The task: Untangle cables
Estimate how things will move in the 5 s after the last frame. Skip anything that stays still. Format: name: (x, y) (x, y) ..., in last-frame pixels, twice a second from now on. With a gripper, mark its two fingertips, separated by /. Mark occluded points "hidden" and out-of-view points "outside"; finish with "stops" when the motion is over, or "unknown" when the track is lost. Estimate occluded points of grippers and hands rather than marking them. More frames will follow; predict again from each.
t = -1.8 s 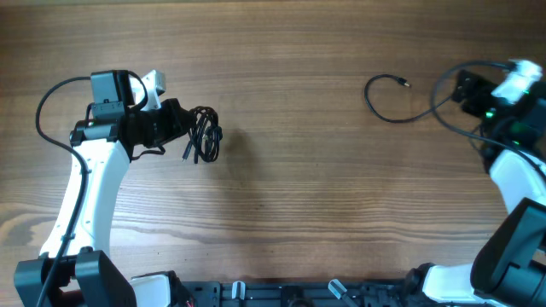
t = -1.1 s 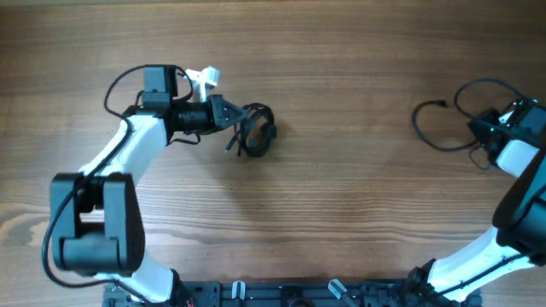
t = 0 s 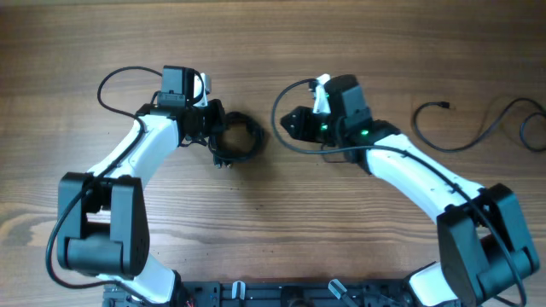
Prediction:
tangled black cable bundle: (236, 138) (236, 136) (235, 136) (235, 139) (233, 131) (236, 129) (241, 126) (247, 128) (259, 132) (255, 134) (251, 136)
robot's left gripper: (225, 120)/(227, 120) (224, 122)/(225, 122) (238, 124)/(238, 124) (248, 154)/(249, 154) (187, 159)/(189, 158) (218, 125)/(218, 125) (200, 122)/(215, 113) (219, 128)/(221, 127) (243, 126)/(244, 126) (236, 126)/(237, 126) (215, 115)/(225, 114)
robot's right gripper: (281, 121)/(291, 122) (255, 130)/(263, 131) (266, 176)/(266, 176) (295, 142)/(302, 145) (262, 149)/(273, 147) (253, 153)/(267, 149) (262, 141)/(277, 144) (257, 132)/(280, 132) (286, 121)/(293, 123) (284, 122)/(284, 121) (287, 136)/(297, 138)

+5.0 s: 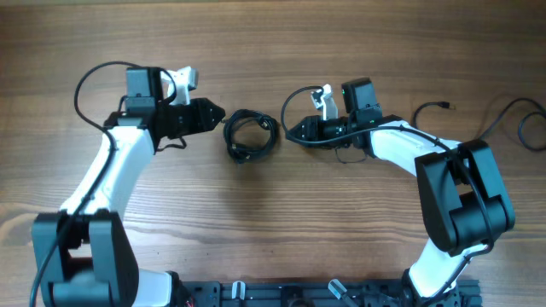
tangled black cable bundle: (251, 136) (251, 137) (256, 135) (255, 127) (268, 124) (286, 125) (281, 124) (276, 124) (276, 122) stops
robot's left gripper: (215, 115)/(225, 114) (256, 117)/(262, 118) (264, 121)/(272, 122) (268, 117)/(268, 117) (271, 120)/(271, 121) (233, 112)/(233, 112) (248, 119)/(248, 119) (251, 120)/(251, 120) (248, 121)/(250, 121) (264, 121)/(268, 122) (254, 117)/(257, 117)
robot's right gripper: (287, 136)/(297, 138) (297, 134)/(310, 138) (297, 134)/(310, 138) (282, 130)/(292, 132) (266, 135)/(275, 138) (321, 131)/(322, 132) (319, 122)/(334, 125) (262, 147)/(292, 156) (257, 139)/(287, 148) (257, 139)/(287, 148) (258, 134)/(287, 146)

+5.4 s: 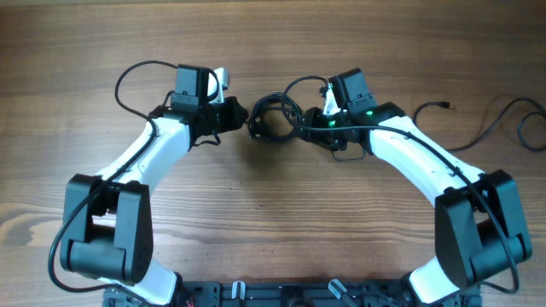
tangled black cable bundle: (276, 119) (276, 119) (263, 129) (252, 138) (248, 142) (245, 147) (249, 147) (245, 149) (243, 150) (238, 151) (233, 152)
robot's left gripper: (244, 115)/(248, 114) (256, 120)/(261, 119) (256, 120)/(261, 119) (253, 121)/(258, 120) (246, 155)/(246, 155) (244, 163)/(244, 163) (244, 164)/(244, 164) (240, 163)/(240, 163) (240, 163)/(240, 163) (240, 163)/(240, 163) (217, 160)/(217, 160)
robot's right gripper: (294, 132)/(309, 137) (301, 115)/(311, 117) (298, 119)/(299, 119) (263, 152)/(272, 153) (264, 158)/(269, 158) (268, 155)/(271, 155) (275, 149)/(275, 149) (270, 151)/(278, 150) (264, 156)/(272, 154) (276, 160)/(277, 160) (326, 133)/(326, 133)

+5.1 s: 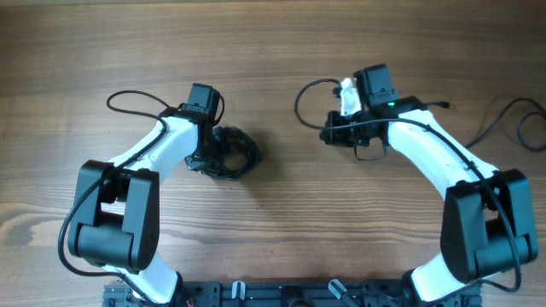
tangled black cable bundle: (232, 153) (232, 153) (233, 152) (233, 149) (229, 152) (225, 152) (229, 144) (232, 135) (237, 135) (242, 137) (247, 139)
robot's left gripper: (216, 160)/(216, 160) (216, 160)/(217, 159) (216, 159)/(216, 159) (216, 158)/(216, 158) (214, 162)/(215, 162) (186, 141)/(198, 136) (206, 144)/(206, 144) (210, 133)/(210, 133) (217, 134)/(217, 134) (227, 134)/(227, 134) (227, 134)/(227, 134)
robot's right gripper: (321, 136)/(321, 136) (258, 156)/(268, 154) (260, 157)/(261, 157) (304, 136)/(304, 136) (288, 138)/(295, 138) (249, 148)/(258, 147) (243, 154)/(250, 153) (259, 151)/(266, 149) (287, 142)/(302, 144) (279, 142)/(296, 142) (269, 142)/(284, 144)

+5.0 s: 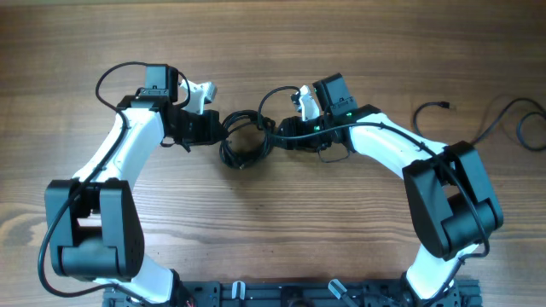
tangled black cable bundle: (247, 139) (247, 139) (247, 139) (246, 139) (245, 140) (245, 140) (244, 138) (256, 133) (268, 126) (279, 132) (281, 137)
robot's left gripper: (227, 134)/(227, 134) (227, 134)/(227, 134) (227, 134)/(227, 134) (227, 134)/(227, 134) (227, 134)/(227, 134) (227, 135)/(227, 135) (227, 135)/(227, 135) (227, 135)/(228, 135) (195, 138)/(195, 138) (155, 151)/(162, 145) (213, 136)/(237, 132)
robot's right gripper: (269, 142)/(284, 144) (269, 139)/(284, 142) (272, 138)/(289, 139) (280, 137)/(299, 138) (267, 144)/(280, 147) (232, 135)/(243, 141) (236, 123)/(243, 128) (244, 120)/(244, 120) (284, 110)/(284, 110) (323, 122)/(323, 122) (302, 135)/(303, 135)

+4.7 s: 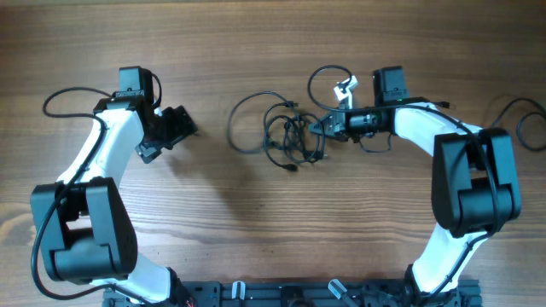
tangled black cable bundle: (283, 134) (280, 139) (268, 148) (255, 157) (241, 162) (241, 163) (239, 161) (240, 161) (247, 152) (251, 150) (268, 147)
robot's left gripper: (163, 150)/(194, 130) (239, 133)/(266, 137) (201, 137)/(201, 137) (171, 140)/(179, 132) (222, 134)/(236, 129) (223, 133)/(235, 128) (222, 134)/(235, 128) (222, 134)/(235, 128) (232, 133)/(246, 128) (238, 131)/(245, 129) (253, 136)/(256, 135)
robot's right gripper: (310, 129)/(310, 130) (303, 135)/(303, 135) (300, 138)/(301, 138) (296, 138)/(296, 138) (275, 130)/(295, 130) (262, 146)/(268, 145) (259, 143)/(268, 146) (266, 142)/(266, 142) (255, 130)/(255, 130) (253, 127)/(253, 127) (253, 126)/(253, 126)

